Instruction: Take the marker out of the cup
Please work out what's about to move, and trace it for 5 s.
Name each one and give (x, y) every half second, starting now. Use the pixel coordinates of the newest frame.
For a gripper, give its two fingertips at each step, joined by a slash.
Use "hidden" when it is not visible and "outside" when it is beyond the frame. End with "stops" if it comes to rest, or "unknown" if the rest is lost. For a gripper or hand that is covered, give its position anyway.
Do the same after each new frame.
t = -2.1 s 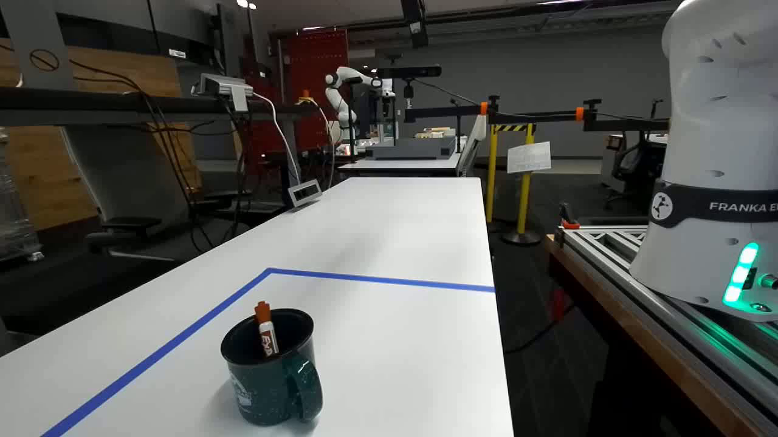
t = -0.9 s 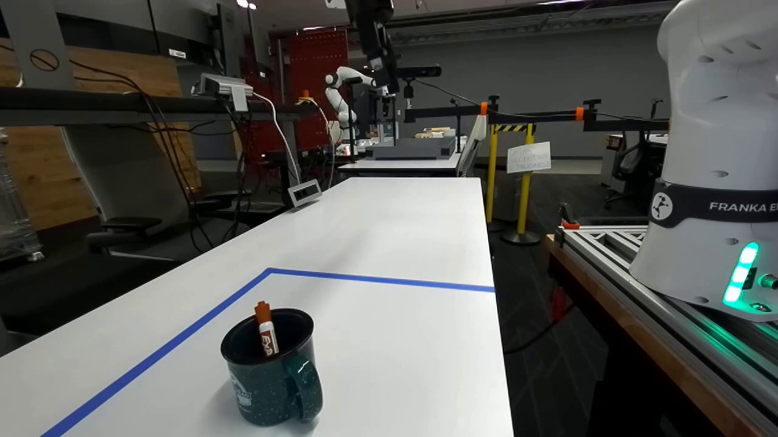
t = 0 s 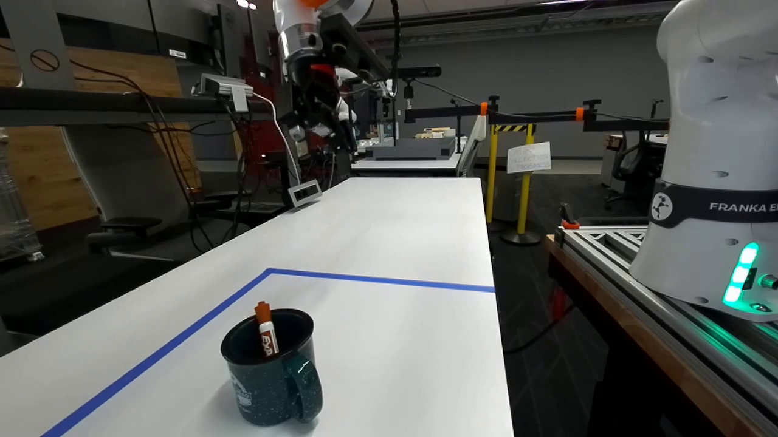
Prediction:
brown-capped Expo marker: (271, 350) (271, 350) (271, 350) (271, 350) (271, 350) (271, 350) (270, 350) (267, 351) (270, 331) (280, 290) (290, 250)
gripper: (345, 176)/(308, 160) (323, 219)/(276, 208) (305, 253)/(249, 249) (295, 279)/(233, 282) (291, 299)/(229, 305) (281, 303)/(228, 309) (271, 306)/(233, 310) (269, 309)/(236, 313) (261, 312)/(248, 314) (270, 291)/(256, 292) (291, 214)/(279, 212)

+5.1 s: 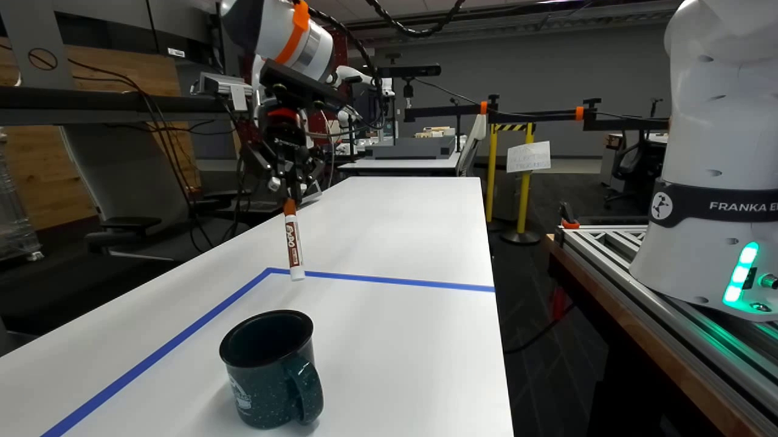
brown-capped Expo marker: (293, 239) (310, 269) (327, 299) (332, 304) (314, 304) (298, 305) stops
gripper: (297, 207)/(286, 205) (319, 234)/(309, 233) (329, 270)/(319, 270) (332, 279)/(324, 281) (307, 285)/(298, 287) (290, 293)/(281, 294) (293, 280)/(270, 285) (305, 231)/(260, 232) (327, 188)/(295, 196) (321, 184)/(299, 195) (321, 184)/(299, 196)

